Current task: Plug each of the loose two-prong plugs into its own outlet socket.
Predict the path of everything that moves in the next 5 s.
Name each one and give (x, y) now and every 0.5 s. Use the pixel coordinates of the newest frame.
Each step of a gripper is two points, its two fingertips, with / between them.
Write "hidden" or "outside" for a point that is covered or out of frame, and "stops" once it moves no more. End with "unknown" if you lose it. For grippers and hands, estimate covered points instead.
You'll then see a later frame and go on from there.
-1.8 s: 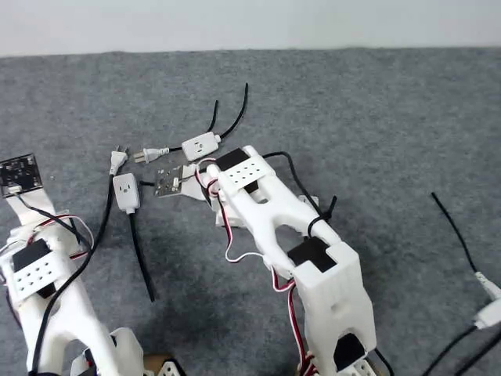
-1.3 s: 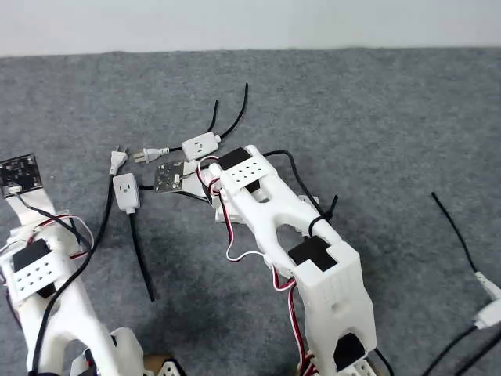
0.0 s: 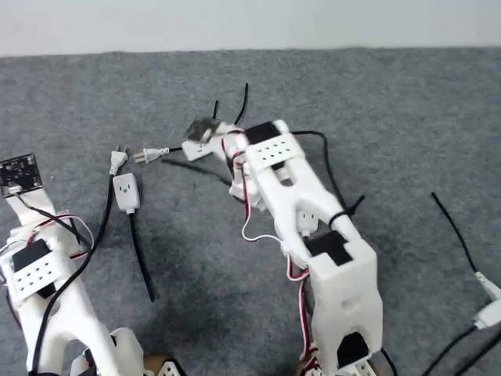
white two-prong plug with black cord: (256, 206) (254, 188) (243, 214) (233, 235) hidden hidden (311, 193) (311, 193) (312, 193) (310, 191) (352, 190)
left gripper: (63, 239)/(74, 236) (83, 232)/(94, 230) (126, 236)/(137, 239) (163, 241)/(172, 249) (165, 243)/(174, 251) (159, 233)/(168, 239) (158, 232)/(168, 238) stops
right gripper: (252, 211)/(261, 201) (249, 193)/(260, 183) (237, 219)/(249, 209) (228, 240)/(240, 230) (253, 226)/(267, 219) (298, 200)/(313, 198) (304, 194)/(319, 193) (304, 195)/(319, 192) (305, 195)/(319, 191) (303, 194)/(318, 190) (345, 191)/(359, 191)

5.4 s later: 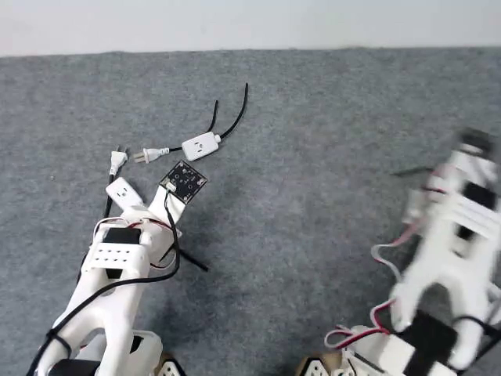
white outlet socket with black cord: (125, 197) (125, 197) (125, 197) (125, 196) (125, 196) (124, 198) (119, 206) (115, 209) stops
white two-prong plug with black cord: (438, 188) (495, 229) hidden (431, 229) stops
white outlet socket with black cord: hidden hidden hidden (458, 253) (448, 248) stops
left gripper: (155, 232)/(164, 238) (149, 229)/(160, 235) (120, 215)/(137, 217) (115, 204)/(137, 204) (114, 198)/(137, 192) (121, 199)/(143, 195) (110, 201)/(135, 193) (104, 203)/(131, 192) (101, 204)/(131, 192) (100, 206)/(132, 194) (101, 209)/(136, 198)
right gripper: (431, 187)/(445, 192) (483, 223)/(495, 233) (454, 216)/(471, 228) (341, 212)/(362, 213) (323, 223)/(344, 220) (316, 226)/(336, 222) (314, 228)/(334, 223) (310, 230)/(330, 223) stops

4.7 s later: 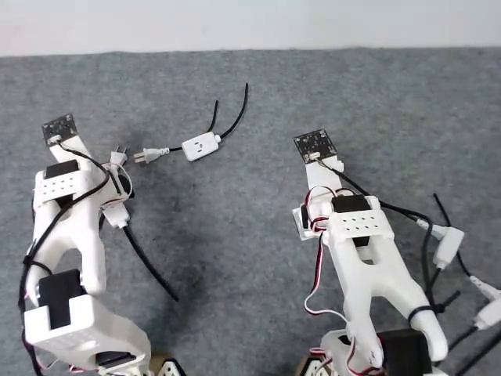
white outlet socket with black cord: (114, 211) (112, 212) (109, 214) (105, 216) (95, 218) (114, 201) (214, 209) (214, 208) (214, 208) (200, 208) (175, 207)
left gripper: (100, 207)/(133, 195) (100, 213)/(134, 202) (98, 222)/(132, 213) (96, 231)/(128, 221) (86, 231)/(114, 224) (104, 205)/(127, 201) (204, 213)/(227, 211) (204, 219)/(238, 219) (210, 211)/(243, 216) (203, 208)/(234, 214) (186, 209)/(216, 213)
right gripper: (307, 230)/(327, 223) (307, 230)/(327, 223) (307, 230)/(327, 223) (307, 230)/(327, 223) (307, 230)/(327, 223) (307, 230)/(327, 223) (318, 228)/(338, 223) stops

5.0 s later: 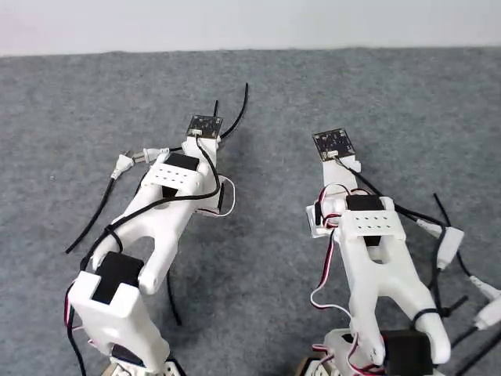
white outlet socket with black cord: (175, 207) (175, 207) (175, 207) (193, 207) stops
left gripper: (186, 209)/(216, 213) (178, 210)/(207, 211) (163, 211)/(190, 209) (177, 213)/(204, 211) (178, 207)/(204, 206) (126, 208)/(152, 203) (109, 192)/(141, 192) (111, 174)/(140, 182) (122, 173)/(145, 182) (134, 176)/(152, 183) (158, 188)/(171, 195)
right gripper: (318, 228)/(338, 223) (318, 228)/(338, 223) (318, 228)/(338, 223) (317, 228)/(337, 223) (316, 228)/(337, 223) (311, 230)/(332, 224) (309, 237)/(330, 230) (309, 239)/(330, 232) (312, 237)/(332, 231) (315, 236)/(335, 230) (322, 234)/(342, 229)

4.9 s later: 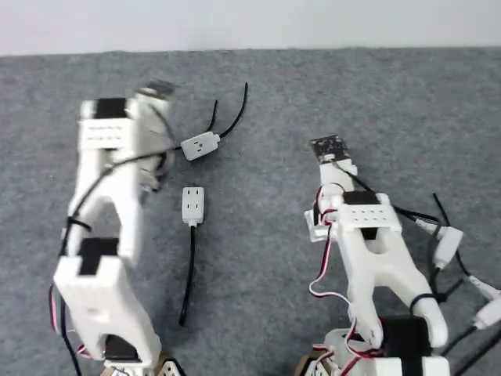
left gripper: (143, 179)/(157, 185) (219, 226)/(227, 237) (295, 273)/(296, 290) (252, 267)/(258, 280) (178, 248)/(194, 254) (127, 247)/(148, 248) (123, 251)/(144, 251) stops
right gripper: (317, 234)/(337, 229) (342, 232)/(362, 231) (367, 230)/(387, 233) (355, 243)/(372, 238) (334, 259)/(346, 245) (317, 291)/(317, 268) (312, 302)/(312, 279) (310, 302)/(313, 279) (311, 300)/(313, 281) (312, 298)/(313, 282) (311, 296)/(313, 282)

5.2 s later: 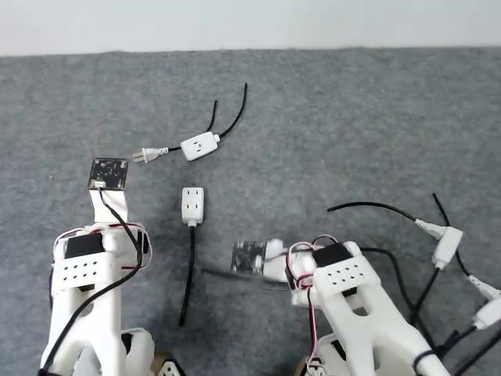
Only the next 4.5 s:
white outlet socket with black cord: (193, 207) (193, 207) (193, 207) (193, 207) (193, 207) (193, 207) (193, 211) (194, 215) (196, 218) (196, 223)
white two-prong plug with black cord: (312, 287) (291, 225) (245, 230) (240, 231) (234, 212) hidden hidden hidden (197, 190) (196, 196)
left gripper: (125, 253)/(146, 253) (131, 235)/(150, 234) (163, 239)/(179, 248) (163, 247)/(177, 259) (118, 233)/(136, 234) (90, 224)/(109, 220) (85, 223)/(104, 218) stops
right gripper: (311, 295)/(312, 280) (285, 230)/(298, 220) (239, 235)/(252, 226) (234, 236)/(247, 226) (227, 216)/(241, 209) (202, 183)/(216, 178) (189, 186)/(204, 180) (191, 185)/(205, 179) (190, 191)/(205, 185) (190, 199)/(203, 192)

